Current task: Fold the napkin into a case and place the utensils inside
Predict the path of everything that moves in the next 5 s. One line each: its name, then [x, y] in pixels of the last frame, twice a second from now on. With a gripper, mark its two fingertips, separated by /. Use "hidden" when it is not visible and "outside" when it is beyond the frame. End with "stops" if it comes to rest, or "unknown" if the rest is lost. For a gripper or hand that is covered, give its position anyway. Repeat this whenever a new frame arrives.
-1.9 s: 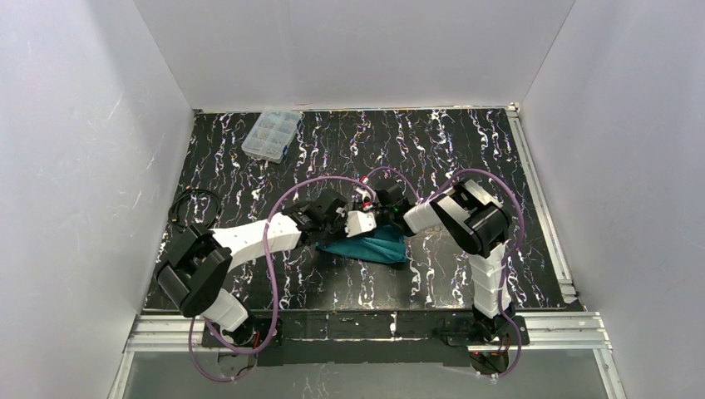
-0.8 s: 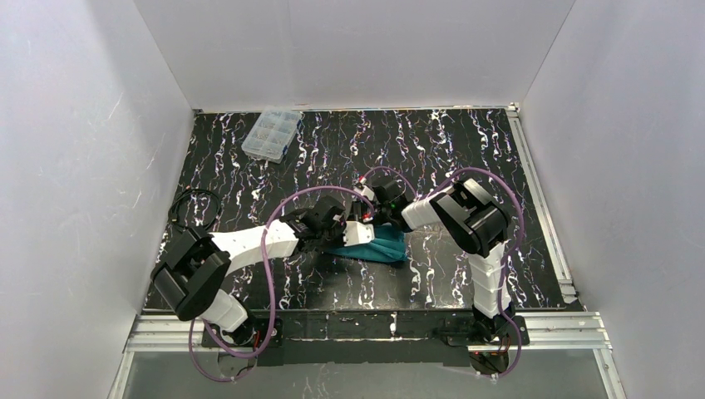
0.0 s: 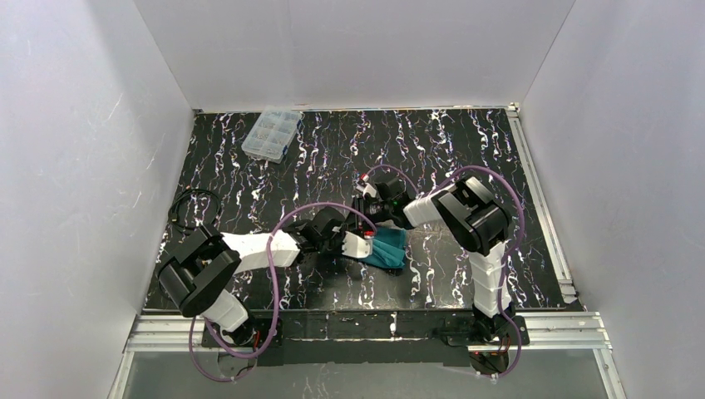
robot's right gripper: [336, 234]/[339, 236] [362, 206]/[369, 210] [391, 230]/[402, 227] [388, 255]/[403, 246] [390, 248]/[405, 222] [387, 275]/[395, 248] [386, 270]/[396, 242] [387, 275]/[397, 248] [389, 263]/[391, 258] [388, 256]/[388, 256] [382, 242]/[382, 242]

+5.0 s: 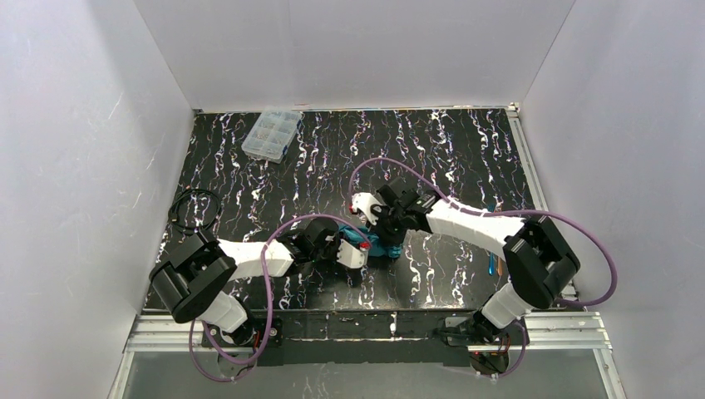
teal folded napkin: [366, 241] [365, 237] [365, 236] [360, 240] [358, 242] [355, 242] stops
robot's left gripper: [329, 237]/[329, 237] [330, 238]/[330, 238] [330, 238]/[330, 238] [325, 244]/[325, 244] [324, 248]/[324, 249] [326, 250]/[327, 255] [321, 235]/[322, 240] [324, 226]/[326, 230] [340, 257]/[340, 259] [335, 249]/[335, 250] [336, 242]/[336, 242]

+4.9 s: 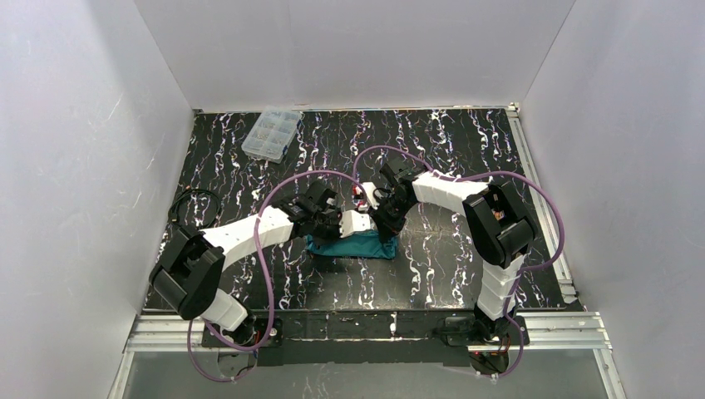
robot's left gripper: [336, 242]/[336, 242] [332, 242]/[332, 242] [331, 245]/[331, 245] [336, 235]/[336, 235] [308, 181]/[314, 187] [295, 220]/[298, 221] stops
robot's right gripper: [381, 241]/[381, 241] [381, 242]/[381, 242] [375, 243]/[387, 225] [375, 220]/[393, 202] [370, 176]/[395, 169] [312, 226]/[318, 223] [309, 240]/[325, 235] [311, 233]/[321, 230] [311, 232]/[325, 228] [311, 237]/[324, 234] [311, 239]/[323, 237]

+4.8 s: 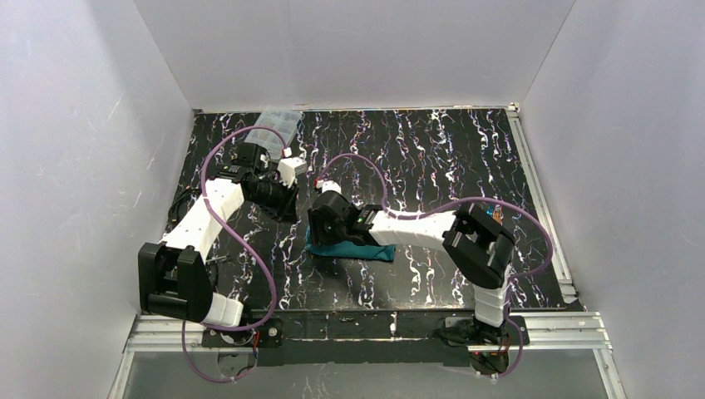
robot's left gripper: [294, 220]/[297, 222] [297, 225]/[300, 226] [311, 237]/[313, 239] [313, 236]/[314, 238] [317, 239]/[318, 241] stops

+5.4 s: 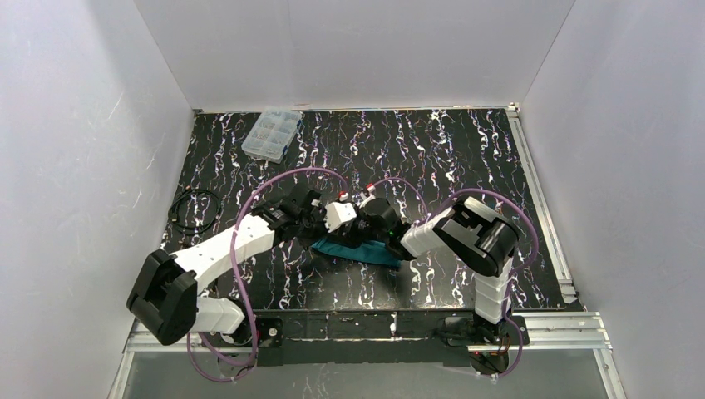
robot's right gripper: [320, 230]/[328, 237] [322, 227]/[331, 235] [333, 232]/[338, 237] [333, 233]/[337, 237] [329, 235]/[332, 237] [328, 238]/[330, 239] [327, 236]/[329, 238] [326, 233]/[328, 235] [330, 229]/[332, 232] [353, 225]/[356, 227] [375, 248]/[397, 248]

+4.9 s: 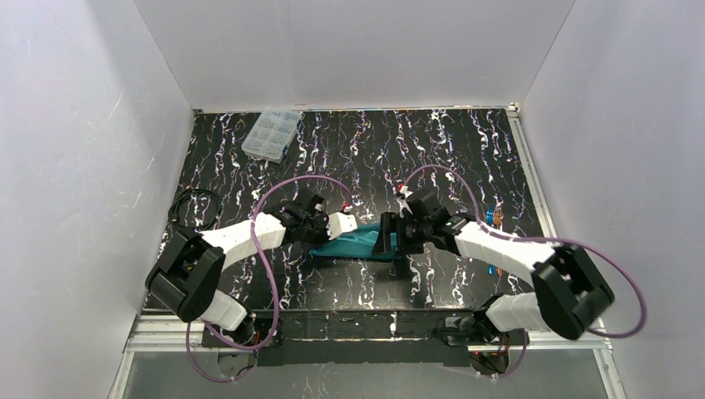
robot's right gripper: [372, 251]/[394, 252] [389, 251]/[408, 250] [390, 248]/[401, 247] [390, 246]/[406, 245] [392, 246]/[393, 246] [386, 232]/[387, 232] [386, 227]/[387, 227] [388, 230]/[389, 230] [383, 223]/[383, 223] [379, 223]/[379, 223] [371, 215]/[387, 216]

